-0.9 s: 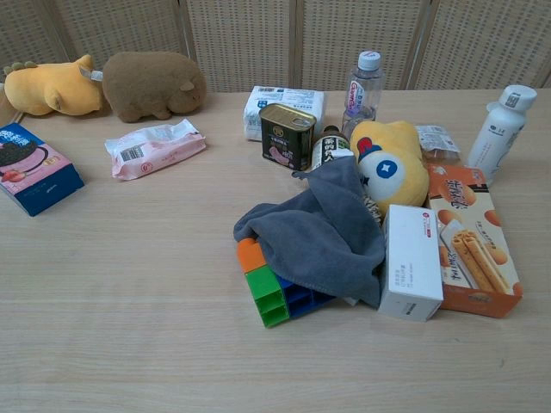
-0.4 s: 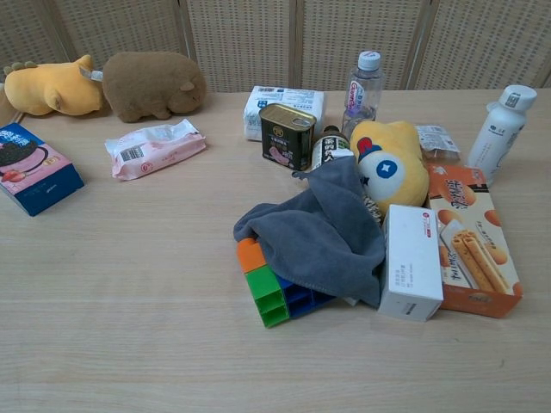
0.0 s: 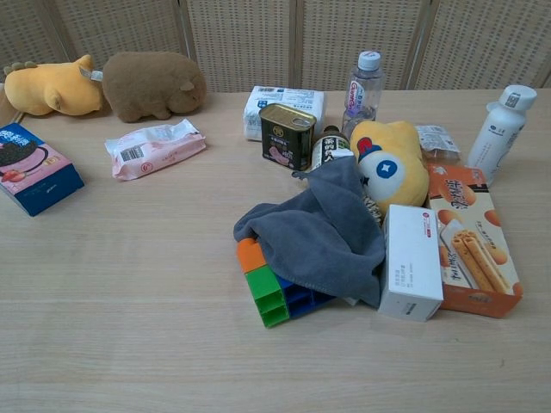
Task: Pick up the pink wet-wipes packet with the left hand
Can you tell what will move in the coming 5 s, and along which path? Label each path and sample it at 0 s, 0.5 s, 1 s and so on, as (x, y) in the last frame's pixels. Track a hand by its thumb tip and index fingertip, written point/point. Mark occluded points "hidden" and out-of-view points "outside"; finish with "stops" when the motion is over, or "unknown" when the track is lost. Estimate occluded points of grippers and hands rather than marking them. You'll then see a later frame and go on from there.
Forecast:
pink wet-wipes packet: (155, 150) (155, 150) (155, 150) (158, 151) (163, 172) (164, 177) (164, 177) (144, 194) (106, 155) hidden hidden
left robot hand: outside (54, 187)/(87, 122) (115, 180)/(136, 125) (144, 187)/(164, 138) (135, 211)/(171, 160) (139, 196)/(173, 140) (158, 199)/(185, 143) (164, 201)/(166, 171) (138, 151)/(125, 123) outside outside

